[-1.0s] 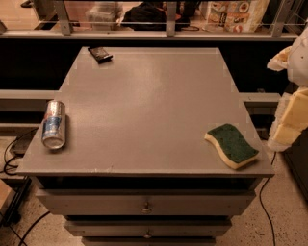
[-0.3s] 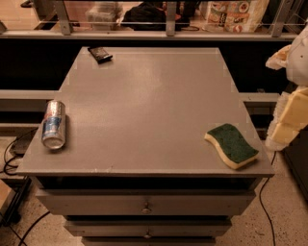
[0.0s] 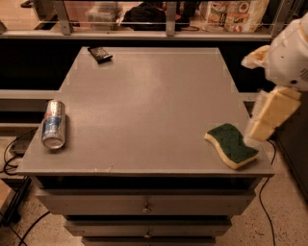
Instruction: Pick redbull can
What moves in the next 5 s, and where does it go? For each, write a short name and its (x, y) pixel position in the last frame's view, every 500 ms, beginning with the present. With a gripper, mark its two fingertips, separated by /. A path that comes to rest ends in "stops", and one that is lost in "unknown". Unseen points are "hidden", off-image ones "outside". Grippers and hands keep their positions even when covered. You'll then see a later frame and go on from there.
robot gripper: (250, 143)/(243, 64) (224, 139)/(213, 62) (211, 137)/(202, 60) (176, 130)/(167, 57) (142, 124)/(132, 53) (112, 121)/(104, 56) (93, 127)/(91, 69) (76, 132)/(76, 77) (59, 137)/(60, 85) (55, 142)/(54, 92) (54, 146)/(54, 97)

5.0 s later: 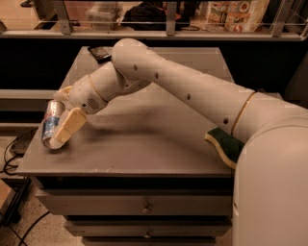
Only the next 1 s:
robot gripper: (54, 146)/(54, 97) (54, 145)/(51, 103) (56, 144)/(55, 102)

